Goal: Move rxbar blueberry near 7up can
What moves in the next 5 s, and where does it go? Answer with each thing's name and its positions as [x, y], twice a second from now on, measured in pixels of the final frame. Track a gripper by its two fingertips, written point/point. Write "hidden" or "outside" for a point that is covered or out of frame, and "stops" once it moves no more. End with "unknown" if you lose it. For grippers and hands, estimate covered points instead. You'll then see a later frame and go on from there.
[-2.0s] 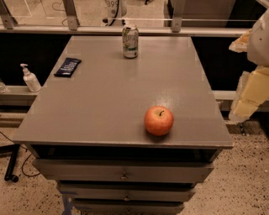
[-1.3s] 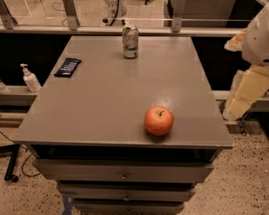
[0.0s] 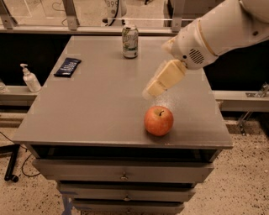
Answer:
robot gripper: [146, 95]/[163, 47] [144, 96]/[161, 47] [125, 99]/[143, 53] [94, 85]/[117, 47] [77, 80]/[101, 46] [65, 79]/[91, 49] [61, 80]/[88, 51] [57, 81]/[84, 53] [56, 79]/[80, 56] [60, 73]/[74, 59] [64, 68]/[69, 63]

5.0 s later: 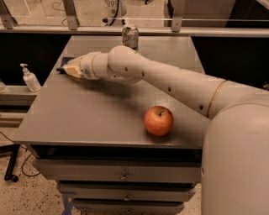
dark blue snack bar: [67, 65] [75, 65] [86, 65] [105, 68] [125, 67] [136, 64] [146, 61] [146, 60] [144, 60] stops
robot gripper: [64, 68]/[69, 63] [73, 63]/[75, 60] [84, 61]/[86, 59] [104, 65]/[107, 62] [127, 69]/[130, 66] [141, 67]/[144, 64] [150, 64]/[153, 61] [148, 61]/[150, 58] [141, 62]/[145, 54] [132, 68]/[142, 46] [129, 70]/[146, 39]

